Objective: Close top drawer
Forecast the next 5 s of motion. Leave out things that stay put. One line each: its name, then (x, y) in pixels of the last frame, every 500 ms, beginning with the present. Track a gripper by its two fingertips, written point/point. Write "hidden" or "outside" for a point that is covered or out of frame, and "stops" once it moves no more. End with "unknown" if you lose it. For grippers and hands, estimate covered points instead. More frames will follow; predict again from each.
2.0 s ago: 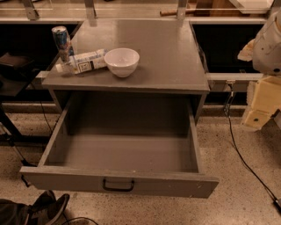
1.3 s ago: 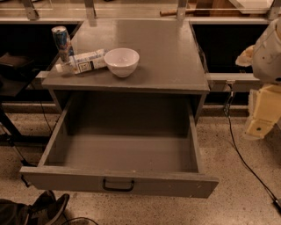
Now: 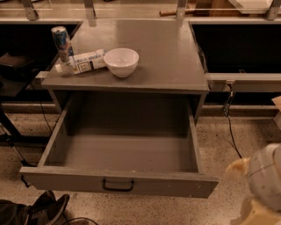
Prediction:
grey top drawer with black handle: (122, 144) (122, 144) (122, 144) (122, 144) (122, 144) (122, 143) (123, 141) (124, 135) (125, 130) (125, 125) (126, 123)
robot gripper with yellow fingers: (227, 172)/(235, 223) (203, 205)/(206, 223) (182, 212)/(185, 223) (172, 204)/(174, 216) (168, 198)/(169, 210) (165, 192)/(167, 205) (163, 187)/(165, 199) (157, 174)/(161, 205) (151, 165)/(154, 203) (144, 156)/(147, 200) (143, 153)/(145, 199)

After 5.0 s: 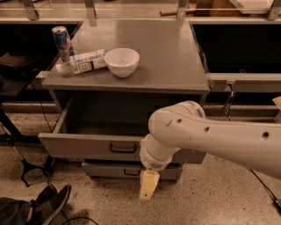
grey top drawer with black handle: (126, 123) (126, 123) (126, 123) (126, 122) (126, 121) (126, 119) (126, 116) (127, 111) (128, 108) (130, 106) (129, 105)
robot gripper with yellow fingers: (143, 153)/(145, 199) (150, 152)/(151, 189) (156, 159)/(158, 174) (157, 155)/(159, 168) (158, 151)/(160, 162) (156, 146)/(158, 159) (150, 139)/(151, 159) (148, 131)/(147, 166) (145, 126)/(143, 166) (141, 123)/(139, 162) (140, 120)/(138, 158)

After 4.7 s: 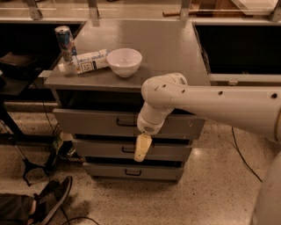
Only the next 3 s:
robot gripper with yellow fingers: (140, 122)/(138, 160) (139, 119)/(137, 157) (141, 118)/(138, 154) (143, 117)/(140, 152) (146, 117)/(142, 152) (157, 122)/(153, 159) (169, 126)/(163, 166)

